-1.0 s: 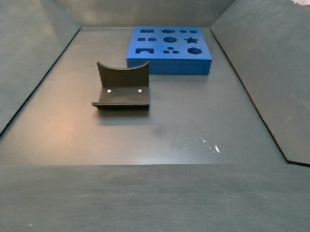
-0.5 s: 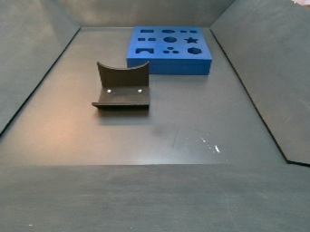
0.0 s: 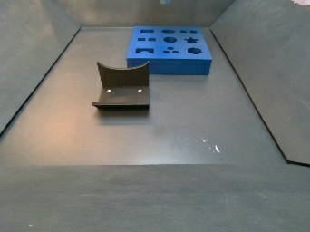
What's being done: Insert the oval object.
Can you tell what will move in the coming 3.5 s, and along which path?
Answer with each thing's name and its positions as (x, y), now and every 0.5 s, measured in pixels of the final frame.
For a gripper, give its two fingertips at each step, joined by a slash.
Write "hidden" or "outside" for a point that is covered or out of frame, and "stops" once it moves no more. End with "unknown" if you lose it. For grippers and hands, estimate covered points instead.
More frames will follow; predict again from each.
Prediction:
light blue oval peg: (165, 1) (166, 6) (166, 7) (167, 9) (168, 11) (170, 12) (171, 14) (172, 15)
robot gripper: outside outside (168, 1)/(166, 0) (167, 4)/(168, 2) (166, 7)/(170, 5) (167, 10)/(172, 8) (169, 12)/(174, 10) (170, 14)/(175, 11)

